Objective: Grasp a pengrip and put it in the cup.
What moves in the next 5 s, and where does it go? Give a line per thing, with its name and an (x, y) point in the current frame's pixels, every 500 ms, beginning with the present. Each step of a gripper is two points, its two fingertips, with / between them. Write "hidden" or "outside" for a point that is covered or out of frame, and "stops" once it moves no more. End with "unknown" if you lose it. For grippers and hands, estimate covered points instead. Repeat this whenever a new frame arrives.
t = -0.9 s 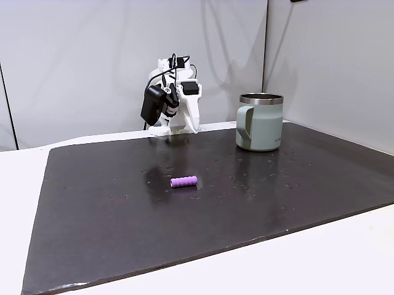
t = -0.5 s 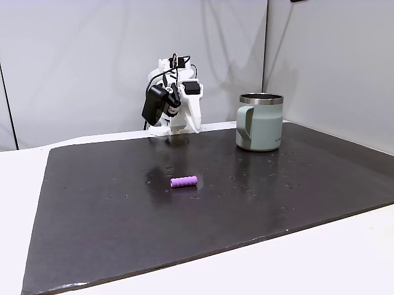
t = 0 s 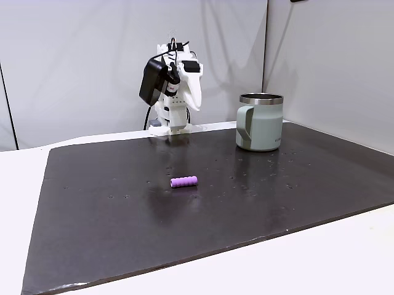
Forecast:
purple pen grip: (184, 182) (184, 182) (184, 182) (184, 182) (184, 182) (184, 182) (182, 179) (187, 162) (220, 90) (259, 75) (261, 83)
white robot gripper: (199, 110)/(196, 109) (190, 87)/(187, 92) (188, 112)/(184, 114) (185, 138)/(181, 136) (186, 159)/(180, 154) (185, 178)/(177, 172) (181, 183)/(176, 176) (186, 165)/(181, 159) (220, 90)/(215, 87) (262, 74)/(255, 73) (266, 83)/(258, 82)

